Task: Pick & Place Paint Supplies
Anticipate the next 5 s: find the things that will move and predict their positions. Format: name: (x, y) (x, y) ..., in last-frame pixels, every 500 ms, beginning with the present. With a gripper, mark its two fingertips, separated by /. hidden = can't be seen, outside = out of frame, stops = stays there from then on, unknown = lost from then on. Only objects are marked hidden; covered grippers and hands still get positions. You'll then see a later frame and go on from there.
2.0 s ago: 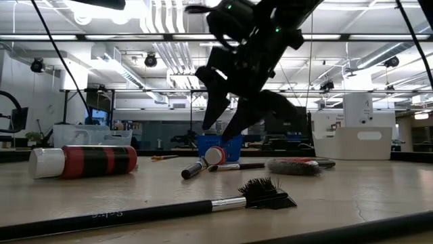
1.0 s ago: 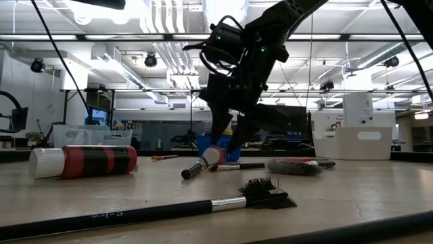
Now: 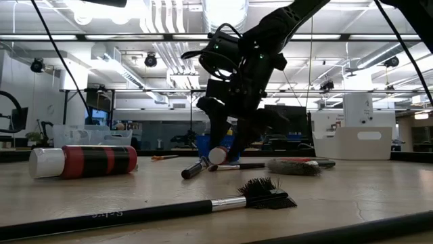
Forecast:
orange-red paint bottle with white cap: (219, 155) (239, 156) (247, 156) (246, 156) (245, 154) (240, 138) (218, 102) (216, 118) (215, 134) (219, 138) (213, 149)
thick black-handled paintbrush: (195, 168) (195, 168) (195, 168) (195, 168) (195, 168) (195, 168) (195, 168) (195, 168) (195, 168) (195, 168) (179, 172)
robot's right gripper: (229, 160)/(213, 152) (248, 165)/(233, 161) (250, 165)/(234, 163) (242, 164)/(227, 161) (233, 162)/(225, 160) (219, 133)/(212, 133) (203, 56)/(201, 56) (205, 67)/(205, 69) (200, 108)/(201, 110) (201, 110)/(202, 112) (206, 117)/(206, 122)

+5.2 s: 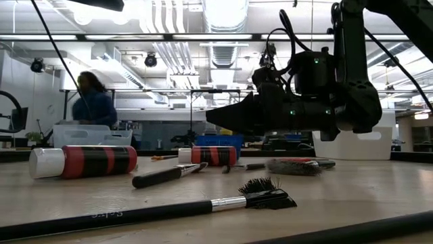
orange-red paint bottle with white cap: (208, 156) (207, 156) (208, 156) (213, 139) (222, 97) (231, 54) (232, 29) (223, 29) (220, 27) (219, 23) (219, 22)
robot's left gripper: (123, 9)/(121, 9) (123, 9)/(121, 9) (123, 9)/(121, 9) (123, 8)/(121, 8) (126, 3)/(124, 3) outside outside outside/(192, 4) outside/(193, 6) (203, 1)/(196, 6) (203, 0)/(198, 3)
robot's right gripper: (205, 116)/(206, 120) (199, 140)/(202, 140) (214, 144)/(212, 141) (222, 170)/(217, 165) (231, 153)/(228, 152) (234, 68)/(230, 72) (243, 49)/(237, 54) (229, 46)/(224, 51) (228, 41)/(222, 47) (227, 38)/(221, 44) (227, 35)/(221, 40)

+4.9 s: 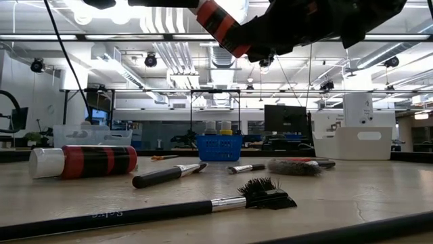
orange-red paint bottle with white cap: (219, 22) (220, 22) (212, 23) (205, 28) (209, 30) (216, 29) (218, 31) (217, 35) (218, 35) (219, 31) (219, 31)
robot's left gripper: (202, 1)/(198, 4) outside/(199, 1) (199, 3)/(195, 5) (190, 6)/(189, 2) (197, 19)/(199, 13) (205, 14)/(206, 6) (205, 17)/(205, 10) (201, 23)/(201, 17) (203, 19)/(203, 13) (205, 15)/(205, 9) (205, 16)/(205, 9)
robot's right gripper: (227, 35)/(221, 41) (228, 33)/(220, 38) (226, 35)/(217, 41) (226, 50)/(226, 46) (227, 52)/(230, 46) (226, 49)/(229, 43) (227, 49)/(228, 46) stops

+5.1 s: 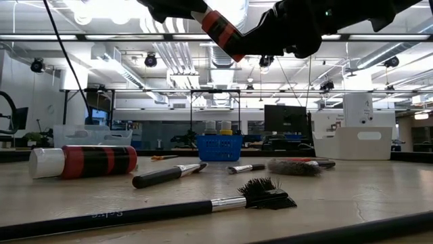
orange-red paint bottle with white cap: (219, 31) (221, 37) (221, 40) (220, 39) (219, 35) (218, 32) (217, 28) (218, 30) (213, 44) (204, 66) (198, 75)
robot's left gripper: (205, 15)/(205, 9) (190, 42)/(185, 47) (199, 13)/(183, 23) (201, 7)/(184, 16) (202, 5)/(193, 11) (202, 9)/(193, 15) (203, 9)/(194, 14) (204, 16)/(199, 19) (203, 21)/(198, 24) (183, 59)/(181, 59) (191, 62)/(192, 59)
robot's right gripper: (228, 51)/(228, 50) (230, 57)/(230, 56) (237, 69)/(234, 68) (233, 57)/(230, 57) (231, 54)/(229, 54) (231, 52)/(228, 52) (230, 48)/(227, 50) (230, 51)/(227, 52) (231, 48)/(224, 51) (247, 75)/(241, 75) (275, 93)/(264, 97)

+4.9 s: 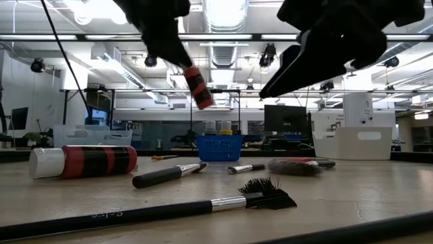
orange-red paint bottle with white cap: (196, 83) (225, 71) (230, 81) (229, 95) (228, 110) (228, 120) (227, 129) (226, 136) stops
robot's left gripper: (189, 67)/(190, 65) (220, 58)/(221, 55) (225, 84)/(228, 81) (223, 93)/(226, 91) (225, 96)/(228, 94) (224, 112)/(227, 110) (224, 119)/(227, 118) (223, 125)/(226, 124) (224, 126)/(228, 124) (225, 116)/(230, 113) (210, 74)/(210, 67)
robot's right gripper: (271, 94)/(262, 97) (284, 101)/(271, 104) (300, 124)/(285, 123) (299, 123)/(284, 122) (297, 119)/(282, 119) (297, 119)/(282, 119) (297, 120)/(282, 119) (298, 120)/(282, 119) (299, 121)/(283, 120) stops

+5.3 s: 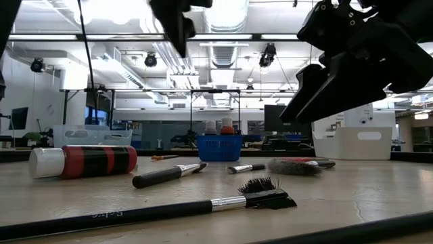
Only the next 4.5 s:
red paint bottle with white cap: (84, 162) (84, 162) (85, 162) (88, 162) (91, 163) (95, 161) (100, 158) (106, 155) (140, 114) (195, 68)
robot's left gripper: (180, 59)/(174, 49) (104, 94)/(92, 89) (49, 121)/(32, 119) (61, 115)/(52, 112) (53, 161)/(55, 161) (62, 157)/(58, 157) (62, 163)/(54, 163) (63, 164)/(59, 164) (94, 137)/(84, 131) (154, 89)/(148, 77)
robot's right gripper: (299, 121)/(283, 120) (297, 117)/(281, 118) (296, 114)/(279, 115) (297, 115)/(280, 116) (298, 115)/(280, 116) (297, 115)/(280, 116) (297, 115)/(280, 116) (297, 115)/(280, 116) (308, 68)/(273, 73) (304, 42)/(265, 48)

